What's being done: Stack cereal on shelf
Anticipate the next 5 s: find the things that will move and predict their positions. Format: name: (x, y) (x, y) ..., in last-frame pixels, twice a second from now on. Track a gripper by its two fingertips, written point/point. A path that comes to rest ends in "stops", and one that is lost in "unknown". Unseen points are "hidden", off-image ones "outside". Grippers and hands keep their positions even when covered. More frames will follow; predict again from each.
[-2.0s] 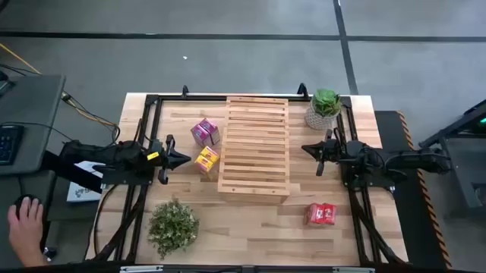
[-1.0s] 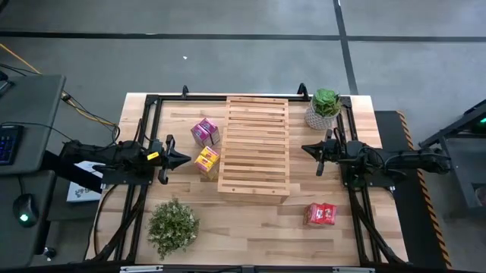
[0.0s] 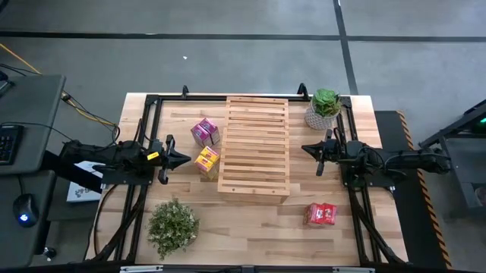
robot's right gripper: (301, 147)/(301, 147) (301, 147)/(301, 147) (301, 147)/(301, 147) (301, 147)/(301, 147) (301, 147)/(301, 147) (303, 141)/(303, 141) (306, 136)/(305, 130) (301, 162)/(306, 151) (313, 204)/(320, 193) (311, 227)/(318, 213) (310, 232)/(318, 218)

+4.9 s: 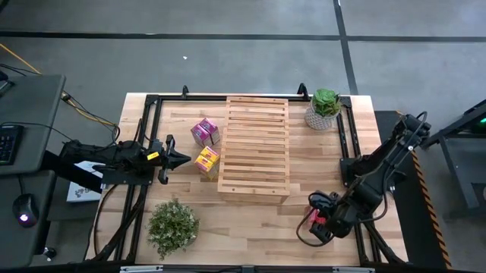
red cereal box: (314, 215) (312, 211) (310, 205) stops
robot's right gripper: (310, 231)/(317, 217) (305, 227)/(313, 212) (301, 220)/(308, 206) (308, 219)/(317, 205) (326, 210)/(342, 202) (323, 205)/(339, 200) (323, 209)/(340, 204) (323, 209)/(340, 203) (323, 208)/(340, 202) (319, 209)/(336, 204) (319, 212)/(335, 207)

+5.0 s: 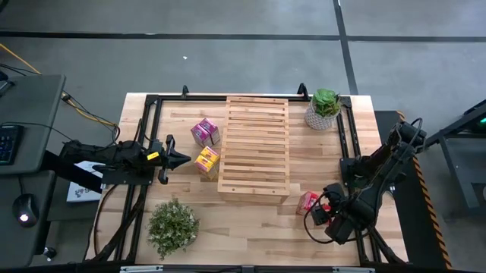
red cereal box: (325, 214) (324, 215) (323, 218) (330, 228) (301, 227) (283, 162) (277, 117) (282, 99) stops
robot's right gripper: (319, 212)/(335, 207) (324, 216)/(340, 209) (324, 215)/(335, 210) (325, 229)/(331, 224) (299, 222)/(299, 216) (282, 160)/(283, 151) (277, 116)/(282, 109) (278, 97)/(285, 94) (281, 100)/(289, 98) (281, 101)/(290, 98) (277, 101)/(291, 95)

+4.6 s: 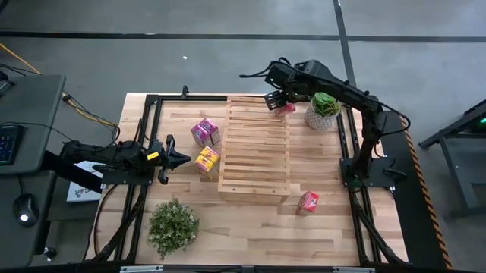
robot's right gripper: (280, 101)/(290, 97) (277, 100)/(291, 95) (275, 101)/(288, 96) (276, 96)/(290, 92) (275, 96)/(289, 89) (278, 123)/(287, 109) (310, 145)/(319, 133) (297, 169)/(298, 154) (295, 181)/(295, 168) (317, 196)/(331, 190) (304, 200)/(318, 196)

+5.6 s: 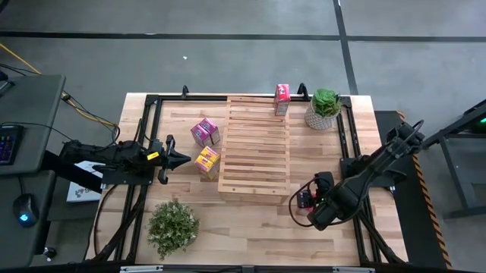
red cereal box: (308, 203) (308, 203) (308, 203) (308, 204) (310, 210) (289, 229) (268, 189) (260, 119) hidden hidden hidden
robot's right gripper: (305, 197)/(320, 196) (304, 200)/(318, 199) (305, 201)/(319, 200) (306, 203)/(319, 201) (308, 211)/(315, 209) (291, 232)/(294, 229) (268, 190)/(270, 183) (259, 116)/(266, 112) (259, 108)/(266, 105) (264, 105)/(272, 103) (264, 108)/(271, 105)

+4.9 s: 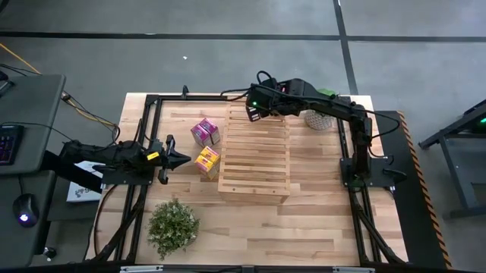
robot's right gripper: (264, 107)/(271, 104) (264, 108)/(271, 105) (261, 110)/(269, 106) (259, 109)/(272, 104) (260, 117)/(272, 112) (241, 114)/(249, 108) (241, 101)/(242, 101) (249, 100)/(249, 100) (255, 102)/(255, 102) (257, 108)/(257, 108) (251, 108)/(251, 108)

